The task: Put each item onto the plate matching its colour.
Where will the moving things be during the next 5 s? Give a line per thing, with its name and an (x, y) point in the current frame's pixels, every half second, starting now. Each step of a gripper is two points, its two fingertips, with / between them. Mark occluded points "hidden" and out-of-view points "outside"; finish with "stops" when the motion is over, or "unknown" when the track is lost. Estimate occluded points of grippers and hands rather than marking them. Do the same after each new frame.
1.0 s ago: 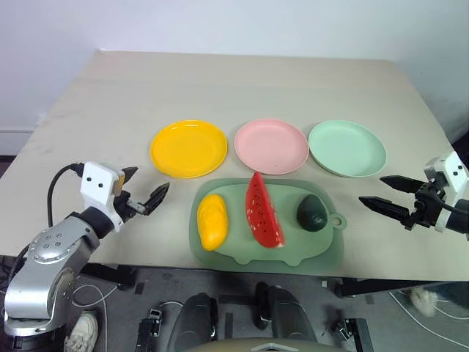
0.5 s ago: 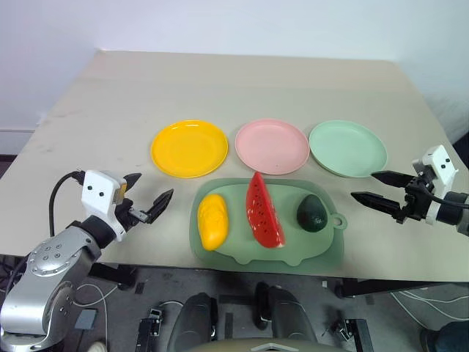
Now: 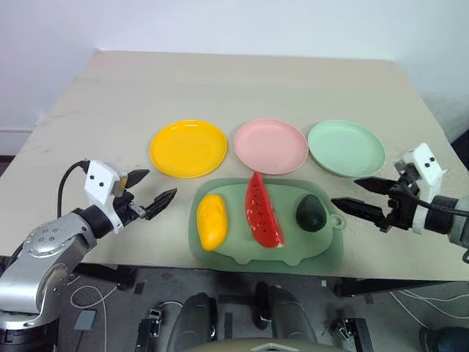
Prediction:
dark green avocado: (312, 213) (312, 213) (311, 213) (320, 188) (343, 148) (356, 146) (357, 147) (357, 147) hidden hidden (357, 147)
red watermelon slice: (264, 213) (264, 213) (264, 213) (264, 213) (264, 213) (264, 213) (268, 213) (279, 213) (281, 135) (273, 131) (280, 132)
left gripper: (149, 171)/(177, 188) (169, 176)/(192, 197) (170, 181)/(193, 203) (169, 179)/(193, 200) (167, 174)/(193, 194) (166, 170)/(192, 190) (167, 170)/(192, 190) (169, 172)/(193, 191) (162, 172)/(188, 191) (160, 175)/(190, 194) (175, 180)/(207, 191)
right gripper: (331, 199)/(354, 181) (307, 208)/(333, 192) (296, 214)/(318, 198) (306, 193)/(322, 175) (328, 153)/(340, 136) (311, 158)/(324, 140) (269, 183)/(287, 164) (266, 217)/(279, 197) (273, 136)/(282, 115) (260, 141)/(273, 119) (285, 144)/(302, 115)

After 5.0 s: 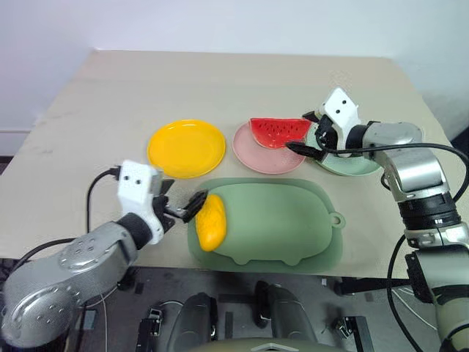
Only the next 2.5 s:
yellow mango: (213, 221) (215, 222) (219, 223) (195, 192) (173, 148) (178, 146)
left gripper: (175, 180)/(207, 191) (198, 205)/(228, 210) (206, 212)/(237, 216) (180, 183)/(210, 187) (162, 136)/(188, 140) (168, 135)/(197, 139)
right gripper: (285, 144)/(302, 115) (276, 146)/(294, 116) (286, 191)/(296, 158) (284, 190)/(297, 159) (273, 196)/(285, 167) (276, 205)/(289, 176)

